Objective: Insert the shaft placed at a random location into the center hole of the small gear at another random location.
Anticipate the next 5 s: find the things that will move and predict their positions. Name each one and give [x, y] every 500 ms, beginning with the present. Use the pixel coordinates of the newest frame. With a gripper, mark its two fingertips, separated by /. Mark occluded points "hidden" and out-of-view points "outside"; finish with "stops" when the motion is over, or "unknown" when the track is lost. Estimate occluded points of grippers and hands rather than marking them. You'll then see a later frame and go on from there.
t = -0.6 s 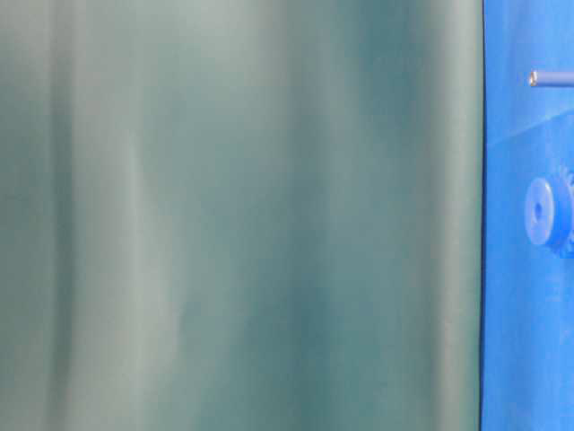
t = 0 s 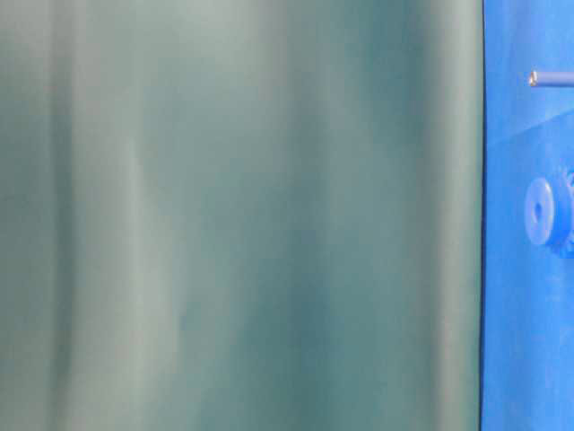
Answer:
light blue metal shaft: [566, 79] [566, 79] [566, 79] [566, 79] [541, 81] [503, 84] [480, 110] [477, 196] [478, 221] [509, 214] [539, 212]
black robot gripper: outside outside outside [553, 92]/[527, 88] [515, 94]/[505, 92] [473, 97]/[468, 95] [452, 125]/[449, 121] [450, 211]/[448, 206] [451, 237]/[448, 232] [483, 231]/[480, 225] [513, 229]/[508, 224]

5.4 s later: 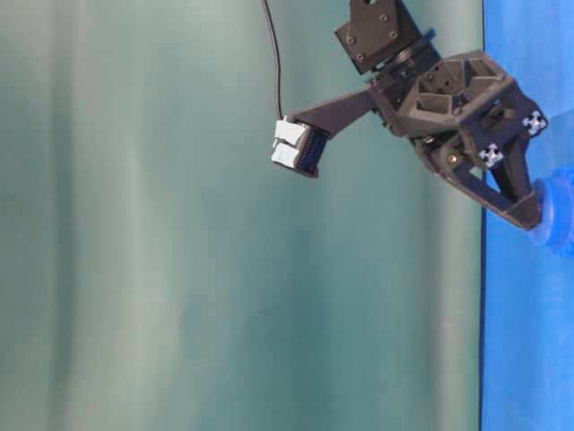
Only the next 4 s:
black robot gripper: [534, 226]/[529, 222] [534, 226]/[530, 222] [542, 230]/[522, 218] [469, 231]/[447, 214] [419, 222]/[400, 206] [402, 108]/[381, 111] [377, 49]/[360, 65] stops

